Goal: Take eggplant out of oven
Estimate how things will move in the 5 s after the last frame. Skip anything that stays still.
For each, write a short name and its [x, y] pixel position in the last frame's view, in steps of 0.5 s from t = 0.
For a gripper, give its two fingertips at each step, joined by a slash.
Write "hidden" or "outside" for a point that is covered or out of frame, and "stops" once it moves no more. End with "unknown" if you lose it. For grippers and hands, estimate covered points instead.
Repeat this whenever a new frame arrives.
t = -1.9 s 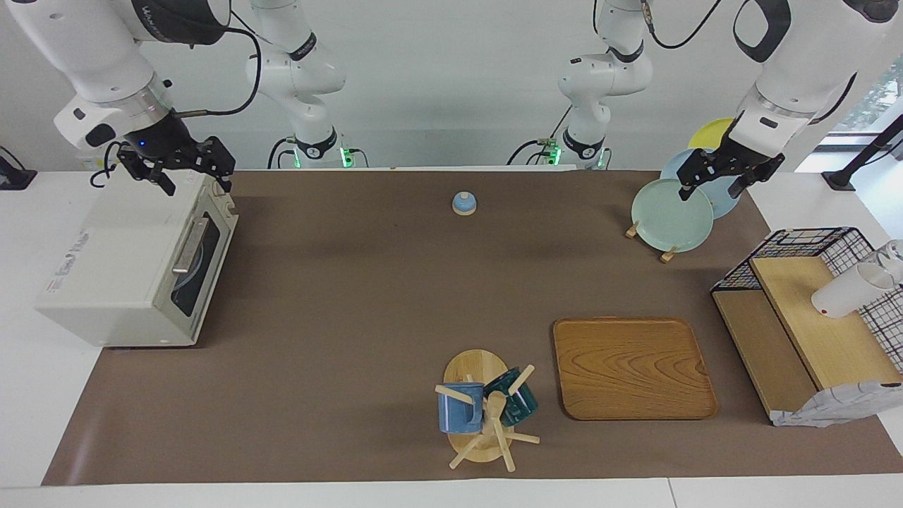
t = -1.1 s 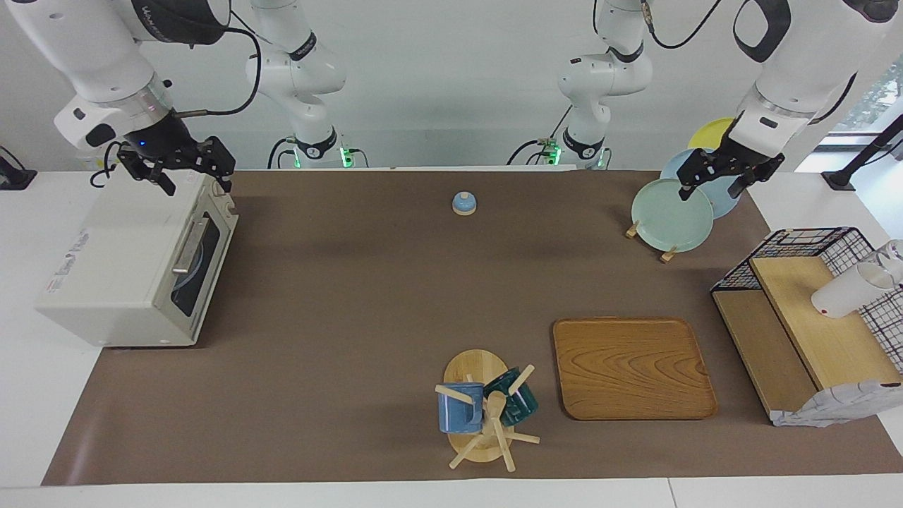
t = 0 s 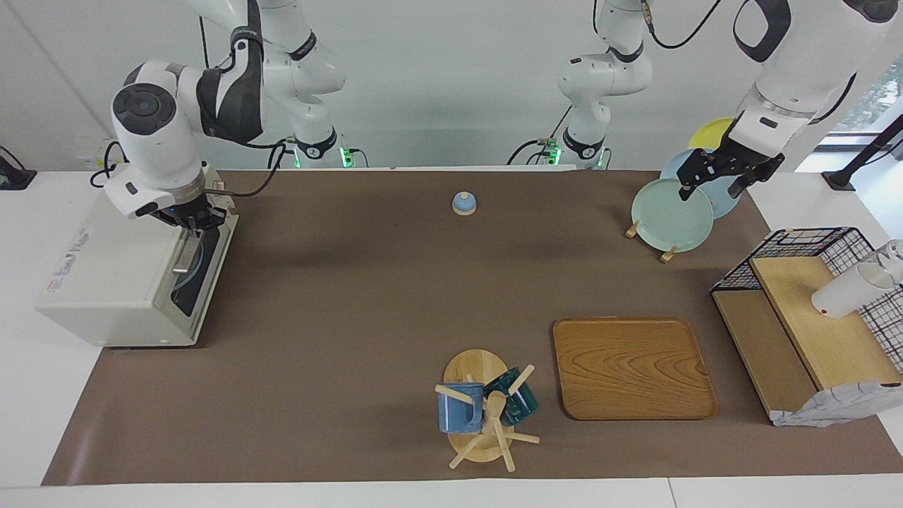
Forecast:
oven door with glass window: [202, 262] [202, 262] [210, 264] [234, 277] [244, 286] stops
light blue plate: [200, 262] [200, 262] [200, 262] [200, 262] [200, 262] [200, 262] [200, 262] [200, 262] [200, 262] [208, 265] [255, 262]
dark purple eggplant: hidden hidden hidden [203, 265] [203, 265] [203, 265] [203, 265] [203, 265] [203, 265] [210, 267] [261, 264]
robot's right gripper: [195, 233]/[195, 233] [195, 239]/[195, 239] [215, 243]/[215, 243] [268, 272]/[268, 272] [285, 295]/[286, 295] [316, 294]/[317, 294] [260, 264]/[287, 269] [230, 255]/[253, 261] [230, 266]/[249, 270] [237, 266]/[237, 267] [295, 254]/[296, 254]

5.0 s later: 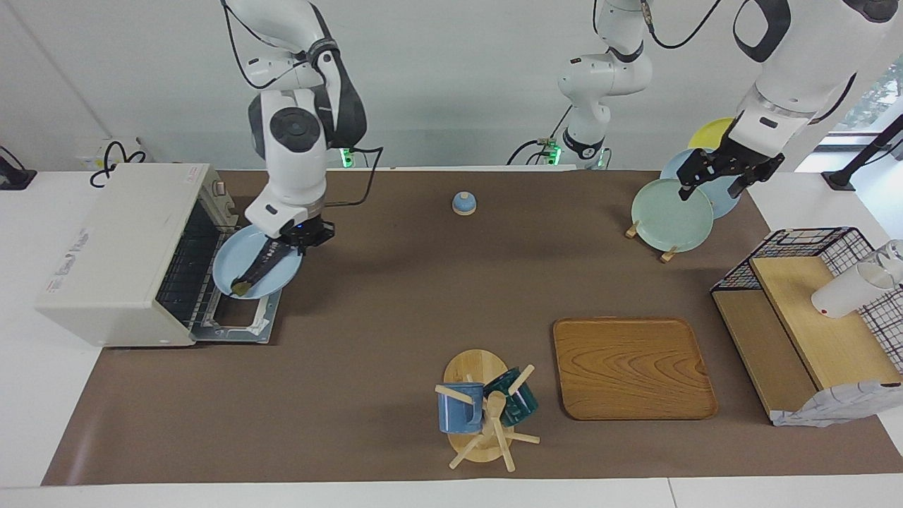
oven door with glass window: [244, 286] [244, 286] [244, 286] [244, 286] [244, 286] [244, 286] [244, 286] [244, 286] [243, 285] [236, 280] [213, 268]
light blue plate: [255, 262] [335, 250] [453, 258] [466, 267] stops
dark purple eggplant: [261, 264] [339, 252] [459, 257] [461, 263] stops
robot's left gripper: [687, 196]/[732, 193] [687, 196]/[732, 193] [687, 196]/[732, 193] [687, 196]/[732, 193] [682, 198]/[728, 196] [628, 208]/[675, 211] [531, 245]/[574, 249] [476, 261]/[514, 267] [444, 259]/[480, 266] stops
robot's right gripper: [295, 254]/[296, 254] [395, 244]/[396, 244] [489, 257]/[490, 257] [502, 264]/[503, 264] [485, 261]/[509, 262] [383, 267]/[386, 268] [325, 281]/[325, 281] [297, 287]/[298, 288] [285, 289]/[285, 289] [264, 273]/[264, 273] [210, 252]/[210, 252]

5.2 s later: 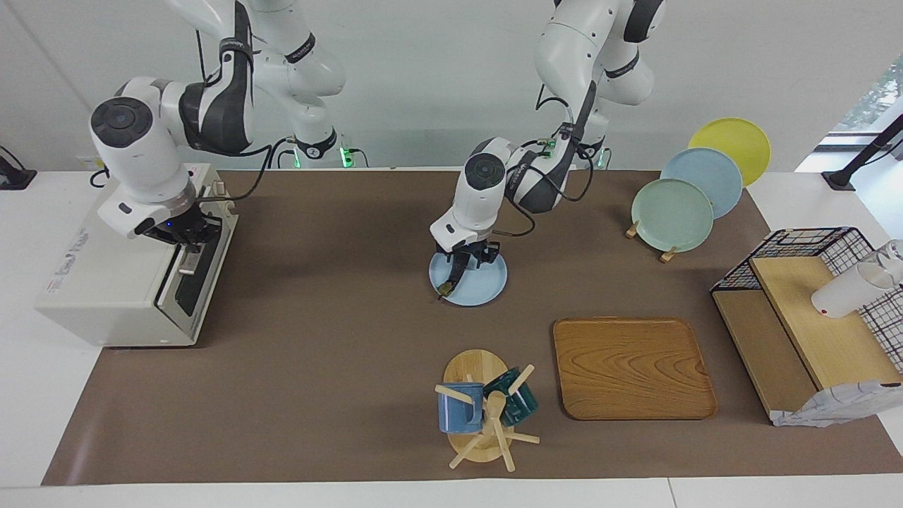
dark purple eggplant: [459, 265] [462, 271] [481, 279] [527, 298] [564, 313] [615, 341] [628, 355] stops
robot's left gripper: [448, 261]/[477, 267] [458, 266]/[470, 268] [477, 272]/[490, 274] [523, 287]/[537, 288] [577, 306]/[591, 306] [619, 339]/[633, 338] [622, 347]/[636, 346] [613, 339]/[650, 339] [637, 309]/[677, 309] [663, 264]/[708, 264] [665, 222]/[712, 222]
robot's right gripper: [196, 249]/[197, 249] [186, 225]/[201, 224] [169, 209]/[220, 204] [192, 197]/[243, 193] [173, 195]/[225, 193] [169, 191]/[220, 191] stops

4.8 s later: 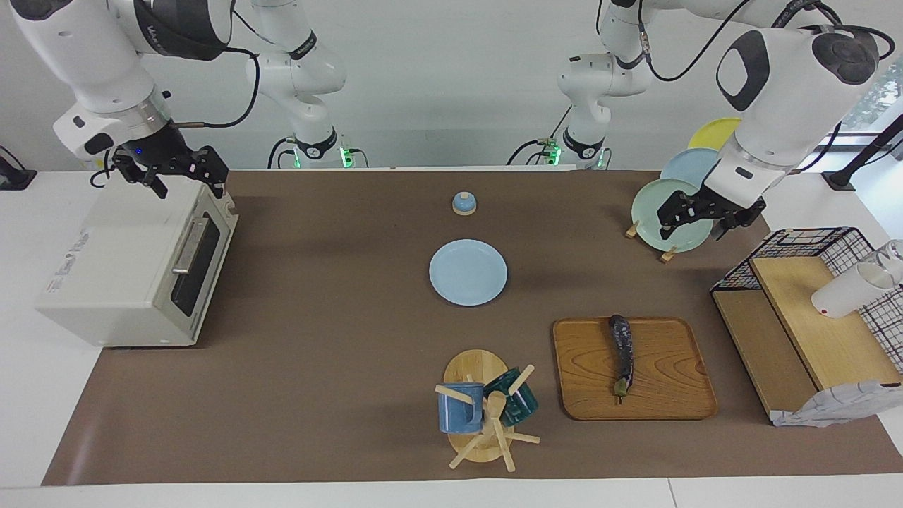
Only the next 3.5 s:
robot's left gripper: [667, 235]/[714, 235] [656, 208]/[701, 208] [650, 200]/[694, 200] [657, 187]/[703, 188] [660, 184]/[706, 183] stops

